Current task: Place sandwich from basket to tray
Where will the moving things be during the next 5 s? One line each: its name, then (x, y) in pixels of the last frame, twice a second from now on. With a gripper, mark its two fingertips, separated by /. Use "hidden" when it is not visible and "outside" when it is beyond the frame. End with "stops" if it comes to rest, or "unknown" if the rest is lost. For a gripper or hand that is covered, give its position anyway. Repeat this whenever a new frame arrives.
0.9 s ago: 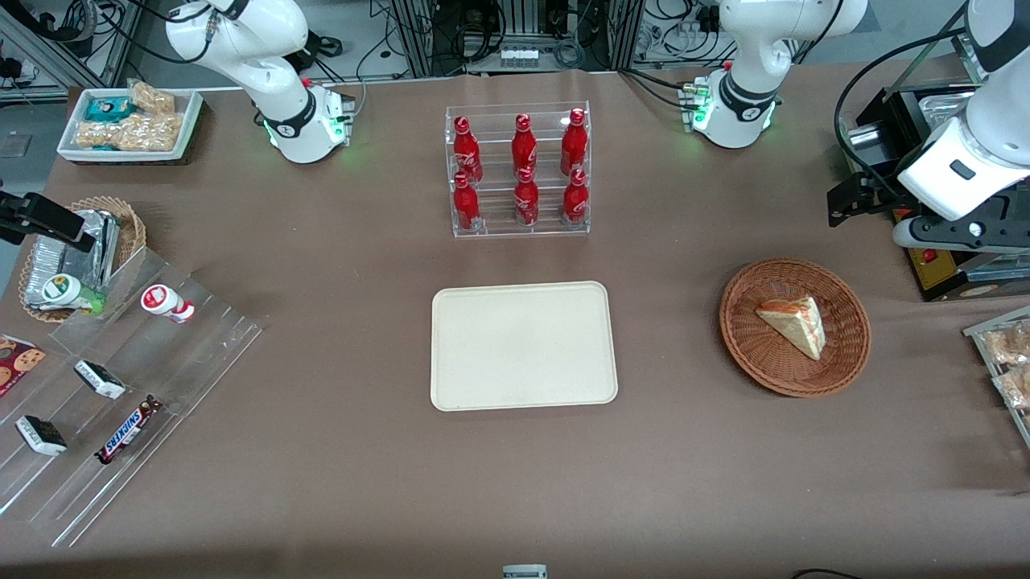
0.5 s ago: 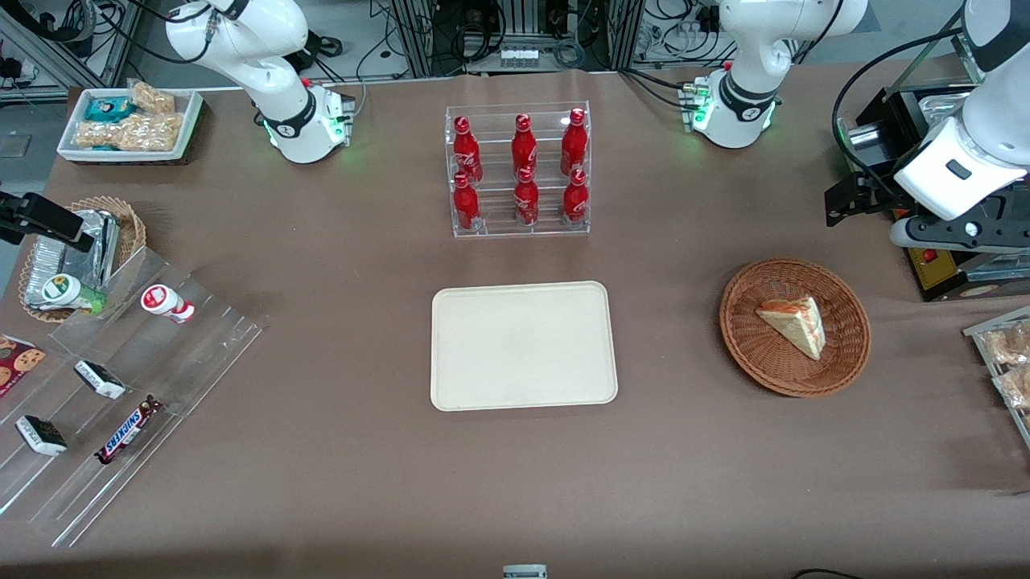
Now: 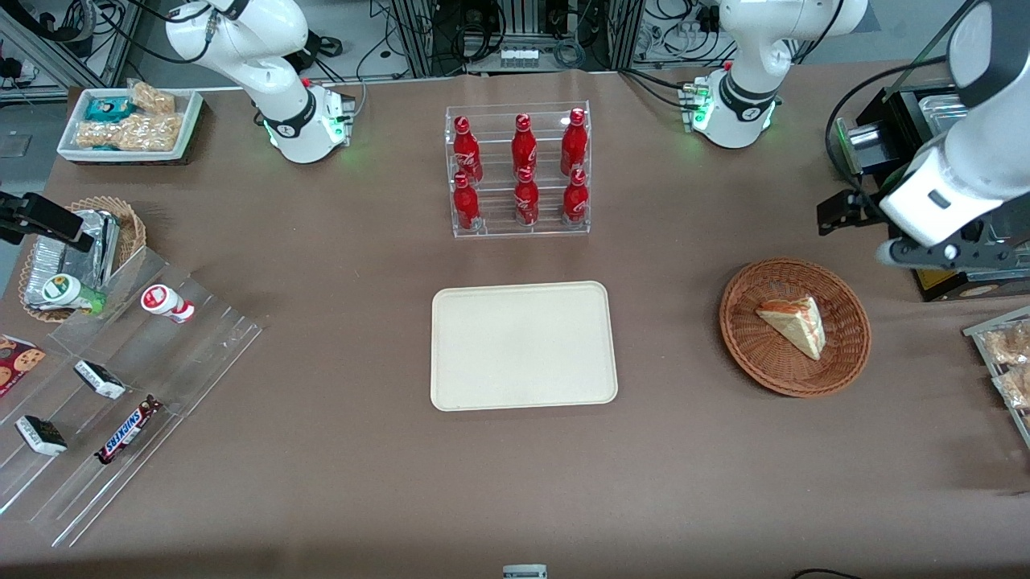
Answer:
wedge sandwich: (797, 325) (797, 325) (797, 325) (797, 325) (796, 325) (792, 327) (751, 332) (619, 334) (553, 340) (526, 341) (520, 342)
gripper: (824, 230)/(888, 233) (814, 276)/(870, 275) (796, 295)/(845, 286) (828, 321)/(853, 288) (809, 329)/(827, 292) (798, 329)/(806, 311) (759, 325)/(763, 320) (604, 315)/(609, 313) (544, 325)/(550, 324) (528, 327)/(534, 326) (516, 333)/(546, 328)

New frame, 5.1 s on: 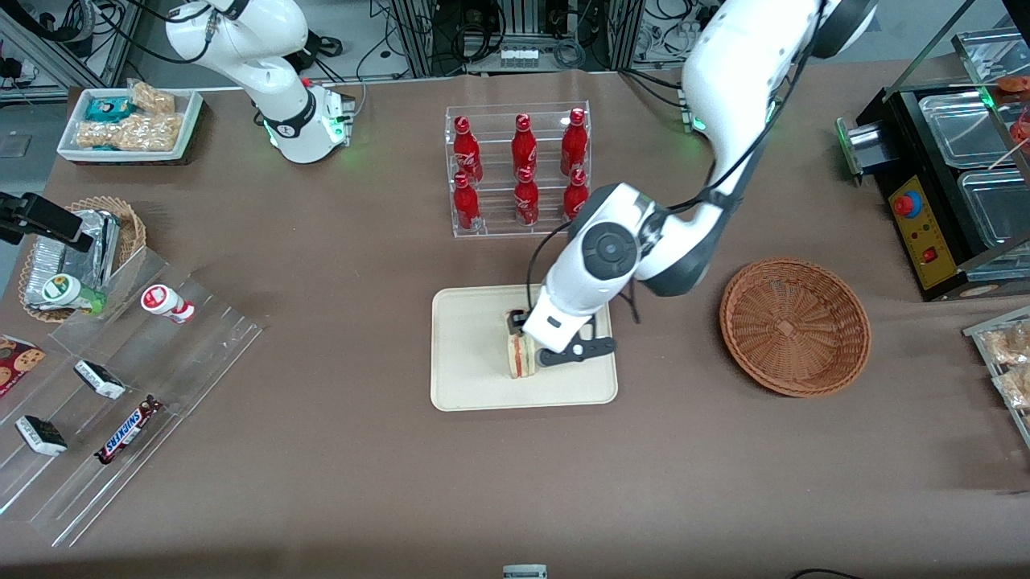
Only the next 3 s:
gripper: (522, 333)/(557, 326) (594, 321)/(645, 309) (711, 331)/(764, 317) (786, 287)/(845, 283) (832, 251)/(899, 261) (852, 252)/(921, 263) (840, 230)/(906, 243)

